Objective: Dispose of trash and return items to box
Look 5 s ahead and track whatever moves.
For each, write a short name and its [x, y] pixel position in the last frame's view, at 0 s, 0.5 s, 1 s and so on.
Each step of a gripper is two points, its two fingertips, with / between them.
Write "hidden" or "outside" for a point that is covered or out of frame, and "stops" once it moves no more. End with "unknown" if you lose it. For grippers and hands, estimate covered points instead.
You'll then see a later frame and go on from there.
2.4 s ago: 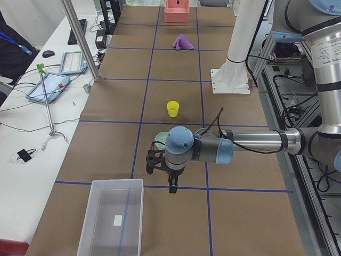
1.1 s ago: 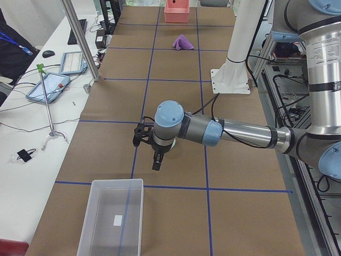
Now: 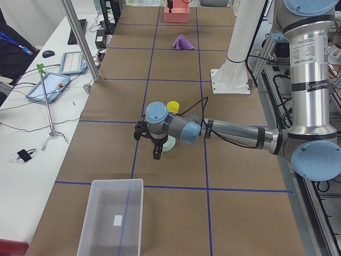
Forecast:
pale green bowl: [165, 142] [165, 142] hidden hidden hidden hidden [119, 163] [120, 183] [121, 210] [122, 232] [123, 230]
robot's left gripper: [158, 158]/[162, 142] [152, 160]/[155, 146] [157, 156]/[160, 142] [160, 151]/[162, 144] [159, 144]/[159, 144] [146, 151]/[146, 150] [118, 172]/[118, 172] [108, 224]/[109, 223] [117, 246]/[117, 246] [123, 245]/[123, 245] [113, 246]/[116, 234]

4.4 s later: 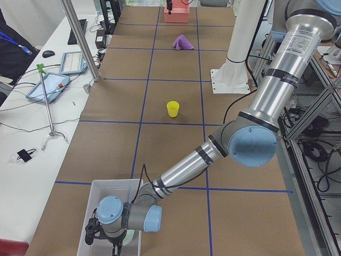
yellow cup: [173, 109] [173, 109] [173, 109] [173, 109] [173, 109] [173, 109] [173, 109] [173, 106] [164, 106] [141, 126] [118, 162]
robot's left gripper: [122, 246]/[122, 245] [117, 246]/[119, 237] [91, 228]/[100, 204] [112, 156]/[119, 138] [148, 114]/[153, 101] [163, 116]/[168, 105] [165, 121]/[170, 112] [170, 114]/[170, 113] [163, 109]/[163, 108] [138, 127]/[138, 127] [113, 170]/[113, 169]

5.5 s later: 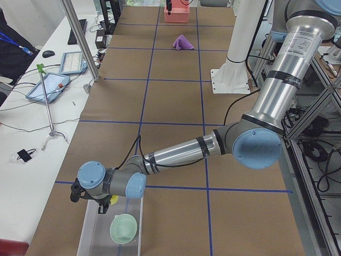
purple cloth: [183, 43] [183, 43] [183, 43] [183, 43] [183, 43] [183, 43] [183, 43] [182, 42] [182, 41] [178, 24] [176, 10]
robot's left gripper: [108, 203]/[108, 202] [114, 203]/[115, 203] [111, 205]/[115, 193] [104, 195]/[109, 175] [138, 173]/[141, 154] [148, 170]/[150, 151] stops
robot's right gripper: [169, 17]/[167, 12] [169, 18]/[167, 13] [169, 18]/[167, 13] [169, 18]/[167, 13] [167, 20]/[167, 16] [171, 32]/[171, 27] [177, 40]/[176, 34] [180, 41]/[179, 37] [179, 38]/[179, 37] [174, 20]/[174, 20] outside

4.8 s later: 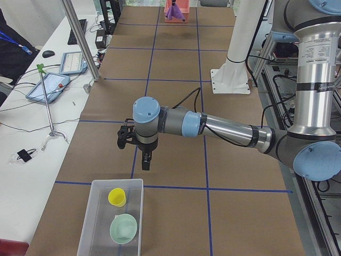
purple cloth: [175, 13] [178, 5] [181, 3] [181, 4] [181, 6] stops
robot's left gripper: [147, 168]/[149, 150] [146, 168]/[149, 149] [146, 167]/[149, 149] [146, 167]/[149, 148] [147, 166]/[150, 148] [154, 172]/[155, 153] [160, 172]/[161, 153] stops
robot's right gripper: [173, 4]/[173, 3] outside outside outside [169, 0]/outside [164, 11]/[163, 6] [168, 13]/[167, 8] [170, 11]/[169, 6] stops

